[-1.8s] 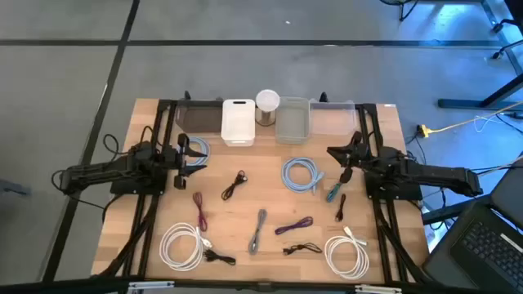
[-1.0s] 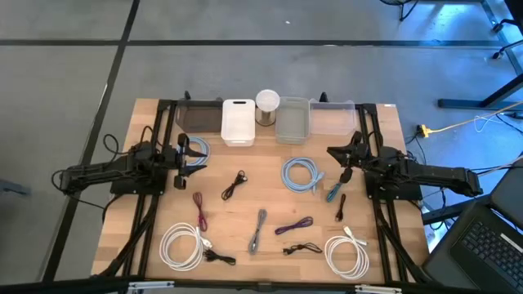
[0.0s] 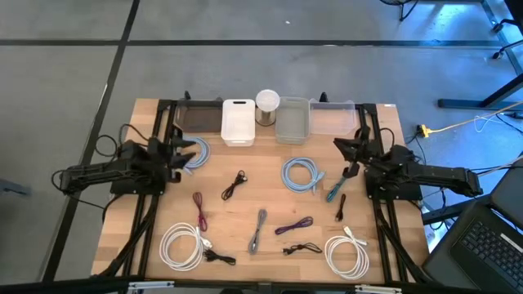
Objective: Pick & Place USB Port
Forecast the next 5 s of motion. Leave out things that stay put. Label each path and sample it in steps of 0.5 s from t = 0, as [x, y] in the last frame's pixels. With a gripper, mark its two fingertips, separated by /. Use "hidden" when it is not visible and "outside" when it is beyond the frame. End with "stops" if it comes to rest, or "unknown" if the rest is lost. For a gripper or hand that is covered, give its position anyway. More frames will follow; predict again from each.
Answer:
coiled light blue cable: [301, 175] [301, 175] [301, 175] [301, 175] [301, 175] [301, 175] [300, 174] [297, 164] [290, 141] [284, 126] [279, 124]
robot's left gripper: [195, 143]/[195, 152] [185, 138]/[184, 147] [191, 134]/[193, 143] [196, 130]/[199, 138] [197, 131]/[200, 139] [197, 132]/[200, 140] [198, 132]/[200, 140] [198, 132]/[200, 140] [199, 133]/[201, 141] [211, 136]/[212, 144] [256, 136]/[255, 146]
robot's right gripper: [335, 141]/[336, 138] [334, 135]/[335, 133] [326, 130]/[328, 128] [308, 165]/[308, 163] [297, 189]/[297, 187] [295, 190]/[296, 182] [295, 189]/[296, 181] [296, 180]/[296, 179] [289, 155]/[289, 153] [282, 143]/[283, 141] [278, 143]/[279, 141]

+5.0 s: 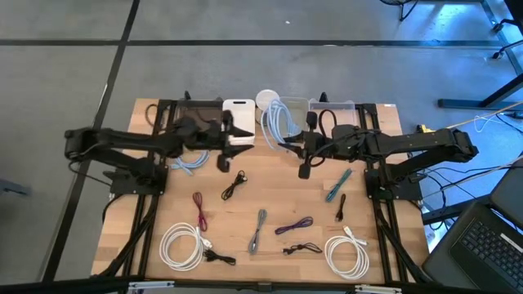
coiled light blue cable: [279, 124] [279, 124] [275, 128] [276, 127] [271, 128] [267, 129] [258, 123] [246, 112] [231, 104] [232, 109] [232, 114]
robot's left gripper: [256, 136]/[255, 146] [277, 135]/[275, 147] [275, 145]/[269, 156] [270, 136]/[264, 146] [273, 136]/[268, 147] [274, 139]/[270, 149] [270, 140]/[270, 140] [254, 126]/[254, 126] [238, 116]/[238, 117] stops
robot's right gripper: [278, 143]/[279, 141] [278, 143]/[279, 141] [278, 144]/[279, 142] [279, 146]/[279, 144] [276, 143]/[277, 141] [269, 146]/[269, 144] [277, 142]/[279, 132] [307, 141]/[313, 128] stops

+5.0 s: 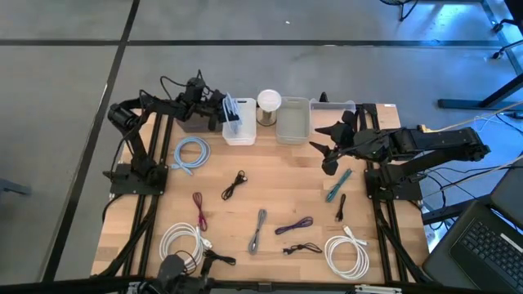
coiled light blue cable: [232, 114] [232, 117] [233, 120] [242, 123] stops
looped black cable: [235, 185] [235, 185] [235, 185] [235, 185] [235, 185] [235, 185] [235, 185] [235, 186] [242, 184] [256, 172] [265, 153]
robot's left gripper: [239, 119]/[238, 119] [237, 120]/[235, 123] [233, 113]/[231, 116] [234, 116]/[234, 121] [230, 116]/[229, 121] [220, 156]/[221, 163] [227, 170]/[229, 178] [231, 183]/[233, 190] [240, 186]/[241, 187] [260, 162]/[260, 164] [272, 131]/[272, 132]
robot's right gripper: [310, 142]/[315, 130] [310, 143]/[315, 131] [311, 144]/[317, 132] [311, 144]/[317, 132] [311, 144]/[317, 132] [312, 145]/[317, 133] [311, 147]/[316, 135] [311, 147]/[316, 135] [311, 147]/[316, 135] [311, 147]/[316, 135] [295, 153]/[299, 140]

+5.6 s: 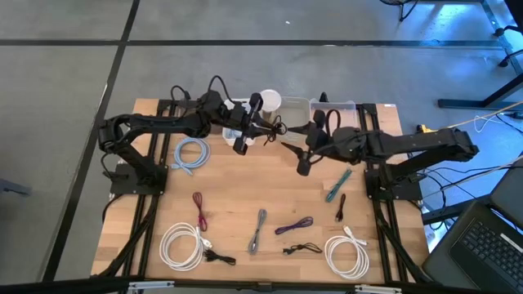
looped black cable: [275, 130] [280, 127] [285, 124] [305, 114] [303, 93] [293, 104] [291, 117] [288, 123] stops
robot's left gripper: [276, 130]/[275, 132] [275, 133]/[274, 134] [277, 128]/[275, 133] [277, 114]/[274, 126] stops
robot's right gripper: [281, 142]/[286, 129] [268, 141]/[272, 128] [271, 131]/[272, 130] [304, 113]/[304, 112] [302, 102]/[303, 101] [294, 114]/[295, 113] [294, 123]/[295, 123] [292, 125]/[296, 123] [297, 116]/[303, 112] [327, 145]/[332, 139] [331, 179]/[334, 170]

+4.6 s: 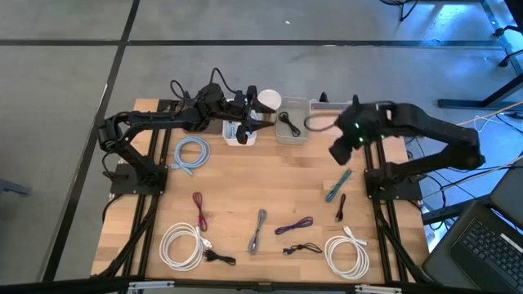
bundled teal cable: [338, 185] [338, 185] [338, 185] hidden hidden [341, 189] hidden hidden [336, 105] [333, 113] [333, 117]
robot's right gripper: [330, 151]/[335, 145] [338, 183]/[339, 174] [352, 193]/[350, 184] [339, 196]/[337, 187] [337, 197]/[336, 189] [337, 185]/[337, 184] [340, 142]/[340, 142] [327, 102]/[327, 102] [331, 105]/[331, 105] [327, 114]/[327, 114] [329, 116]/[329, 116]

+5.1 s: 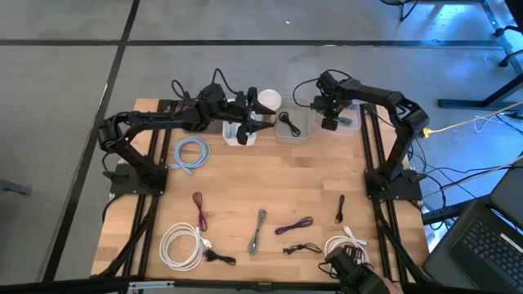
coiled white cable: [183, 247] [183, 247] [183, 247] [183, 247] [183, 247] [183, 247] [183, 247] [183, 247] [187, 242] [194, 235] [200, 220]
bundled black cable: [219, 257] [219, 257] [219, 257] [219, 257] [219, 257] [219, 257] [219, 257] [219, 257] [221, 256] [226, 253] [228, 250]
robot's left gripper: [276, 114]/[274, 125] [276, 114]/[274, 125] [276, 114]/[274, 125] [276, 113]/[274, 123] [262, 125]/[258, 135] [208, 147]/[211, 157] [191, 196]/[193, 205] [183, 216]/[184, 226] [181, 218]/[181, 226] [175, 223]/[175, 223] [197, 165]/[197, 166]
robot's right gripper: [329, 116]/[329, 114] [332, 118]/[334, 114] [325, 131]/[326, 127] [318, 168]/[317, 164] [309, 188]/[308, 183] [307, 185]/[306, 180] [305, 182]/[304, 177] [302, 181]/[301, 175] [300, 179]/[299, 173] stops

